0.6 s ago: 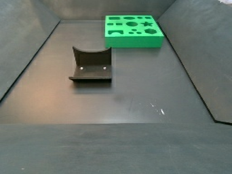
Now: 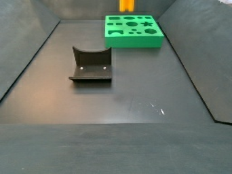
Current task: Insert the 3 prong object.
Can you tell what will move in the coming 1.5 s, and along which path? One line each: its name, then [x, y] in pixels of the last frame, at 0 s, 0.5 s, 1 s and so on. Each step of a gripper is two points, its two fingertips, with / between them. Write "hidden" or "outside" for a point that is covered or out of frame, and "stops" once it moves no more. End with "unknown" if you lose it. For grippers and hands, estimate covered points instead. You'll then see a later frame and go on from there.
orange three-prong peg: [127, 1] [133, 12] [137, 16] [137, 21]
robot gripper: outside [123, 10]/[144, 12] [127, 15]/[148, 17] [128, 21]/[147, 23]

